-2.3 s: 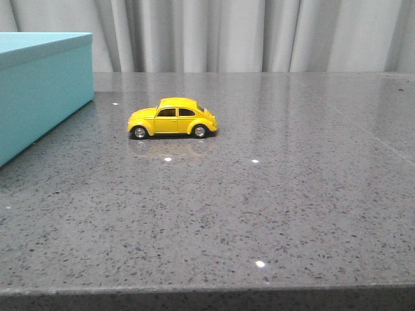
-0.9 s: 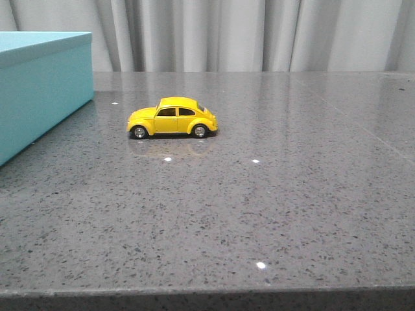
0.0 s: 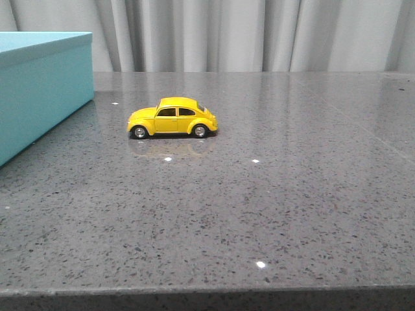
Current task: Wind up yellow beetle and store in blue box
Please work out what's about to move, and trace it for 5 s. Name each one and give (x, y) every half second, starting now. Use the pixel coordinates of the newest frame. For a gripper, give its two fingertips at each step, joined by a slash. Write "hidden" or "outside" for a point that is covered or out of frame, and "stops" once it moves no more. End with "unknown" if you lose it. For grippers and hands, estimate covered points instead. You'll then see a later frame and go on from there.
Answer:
yellow toy beetle car: (172, 119) (172, 119) (172, 119) (172, 119) (172, 119) (172, 119) (172, 119) (169, 119) (167, 119) (189, 118) (259, 117)
robot's right gripper: outside outside outside outside outside (158, 10)/(197, 18) (130, 40)/(171, 43) (130, 80)/(169, 80) (135, 94)/(173, 94) (150, 98)/(188, 97) (215, 96)/(252, 96)

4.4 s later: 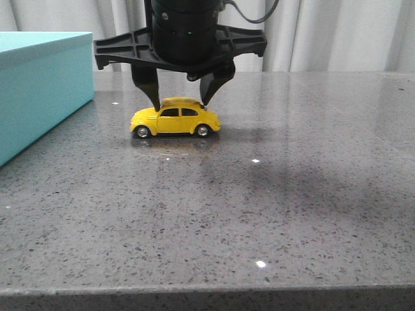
yellow toy beetle car: (175, 119) (245, 117) (315, 116) (300, 116) (155, 120) (85, 122) stops
robot's left gripper: outside outside outside outside outside outside outside outside outside (75, 33)/(66, 55) (99, 77)/(90, 101)
robot's right gripper: (144, 97)/(182, 96) (198, 97)/(235, 96) (290, 97)/(328, 97) (311, 69)/(350, 69) outside outside stops

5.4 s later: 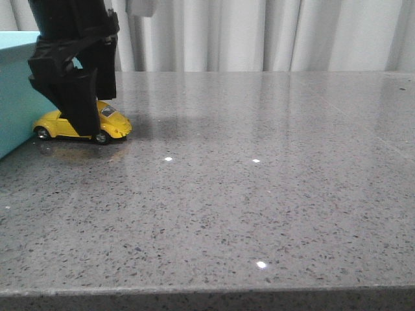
robot's left gripper: (108, 99)/(99, 123) (107, 120)/(100, 137) (134, 79)/(132, 92) outside outside outside outside outside outside outside outside

